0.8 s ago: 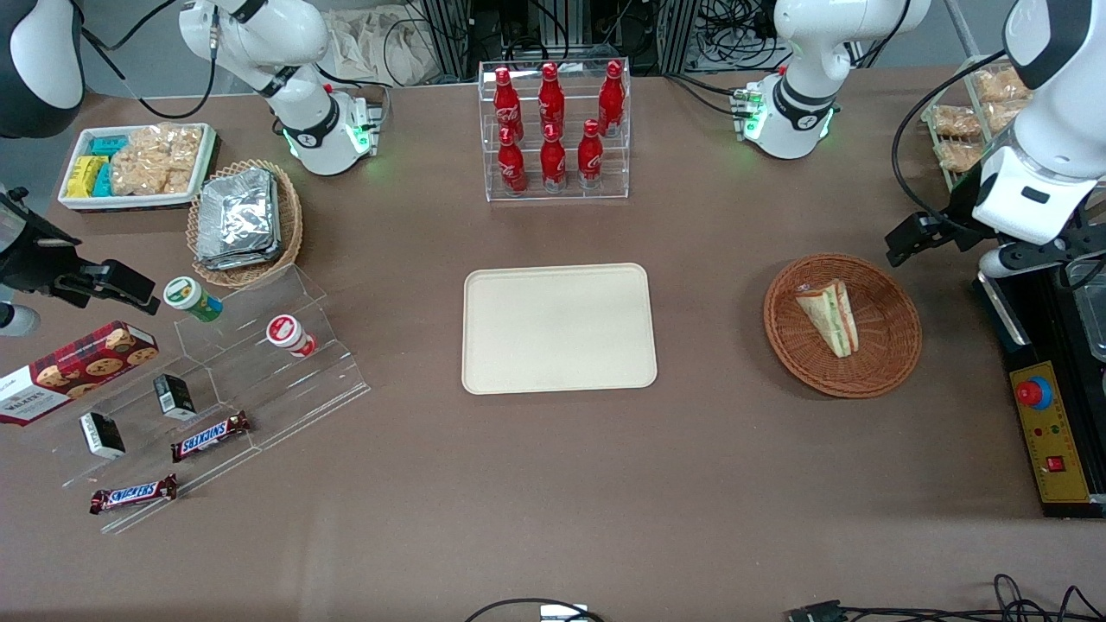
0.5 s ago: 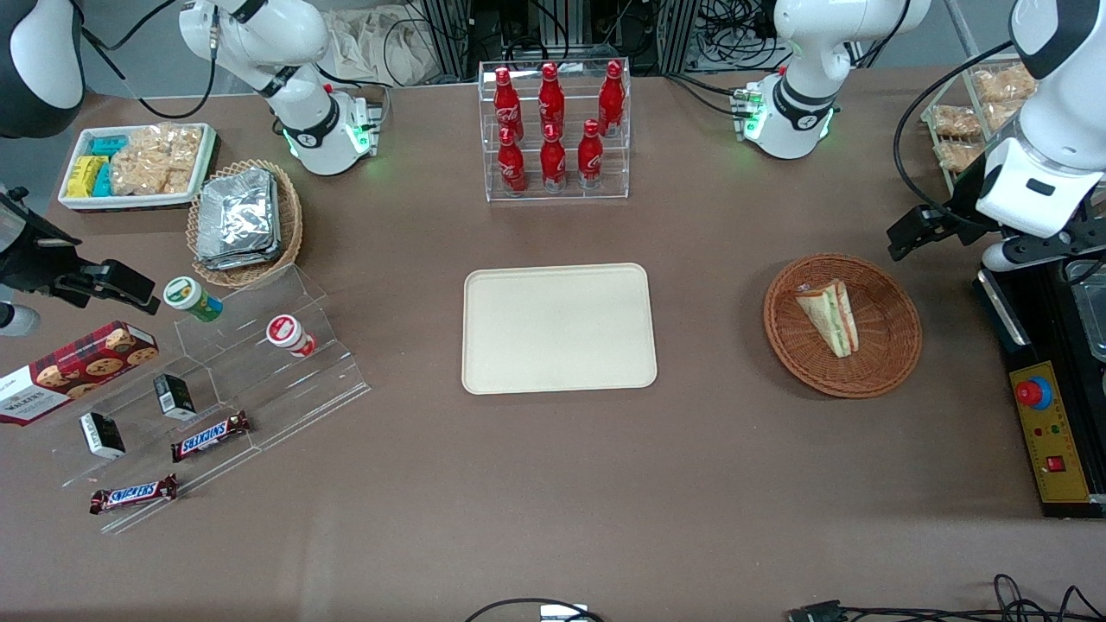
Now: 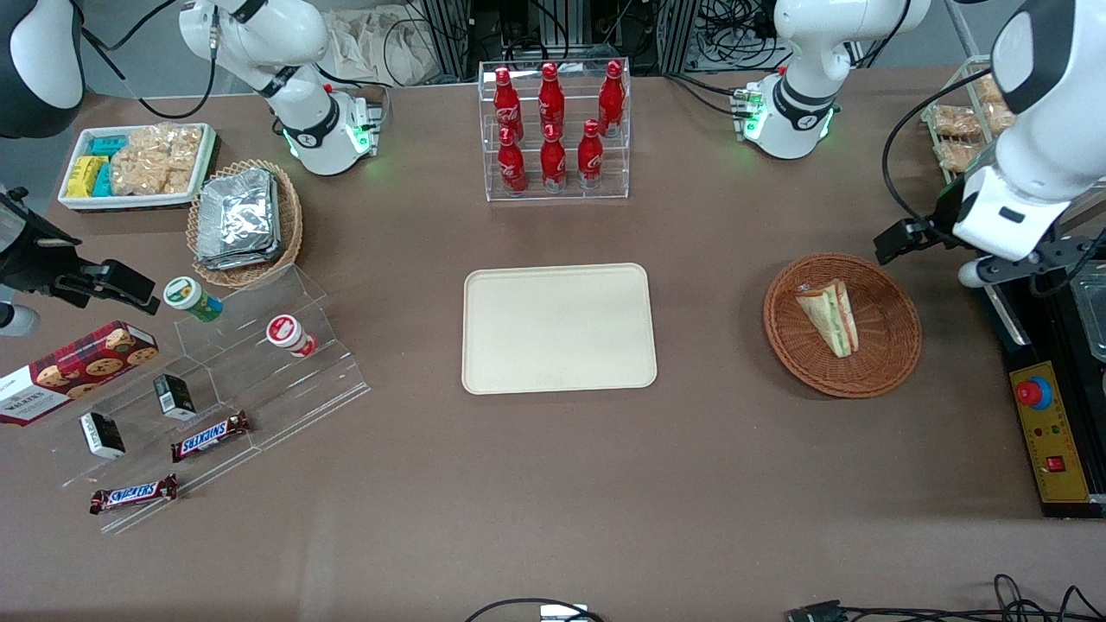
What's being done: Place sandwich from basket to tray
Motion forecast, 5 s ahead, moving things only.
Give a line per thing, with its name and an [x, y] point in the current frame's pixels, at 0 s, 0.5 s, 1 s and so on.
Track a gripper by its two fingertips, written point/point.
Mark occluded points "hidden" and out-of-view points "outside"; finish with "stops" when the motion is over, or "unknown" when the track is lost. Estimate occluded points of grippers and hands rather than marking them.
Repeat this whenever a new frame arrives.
wrapped triangular sandwich: [833, 318] [833, 318] [833, 318] [833, 318] [833, 318] [833, 318] [867, 294] [908, 266] [790, 264] [645, 279] [620, 311]
gripper: [882, 259]/[943, 243] [856, 287]/[906, 270] [836, 305]/[877, 285] [815, 318]/[853, 298] [813, 318]/[846, 301] [823, 314]/[833, 308] [855, 289]/[866, 284] [908, 249]/[924, 243] [811, 259]/[830, 255] [615, 248]/[631, 244] [600, 304]/[614, 301]

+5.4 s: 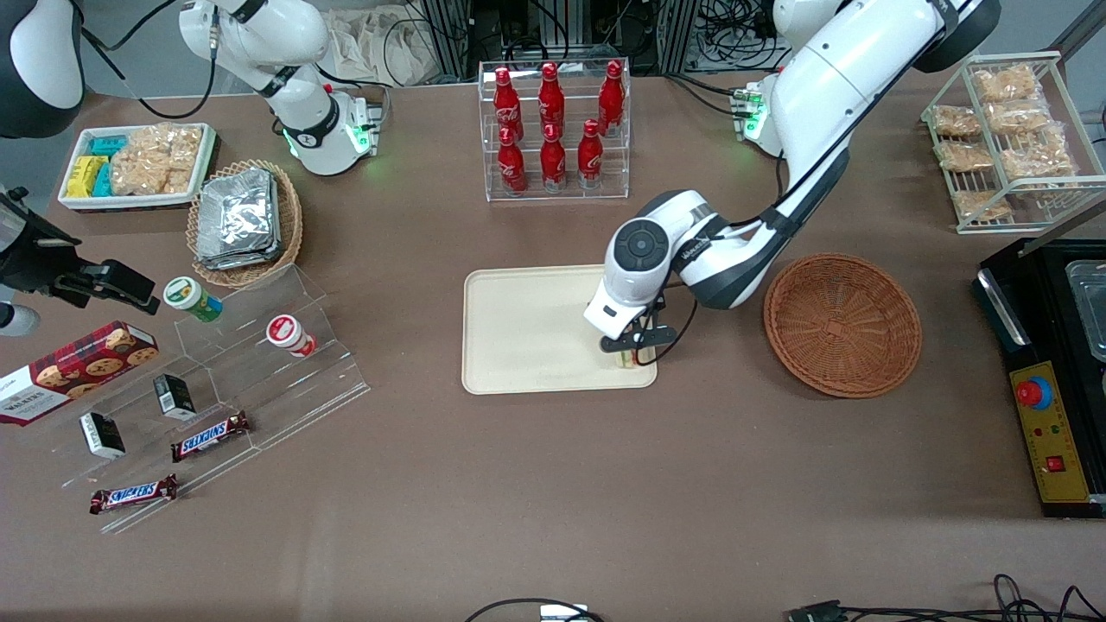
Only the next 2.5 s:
gripper: [617, 320]/[629, 318] [618, 319]/[636, 316] [607, 320]/[651, 313] [663, 313]/[717, 303] [863, 300]/[925, 282] [927, 279]/[991, 263]

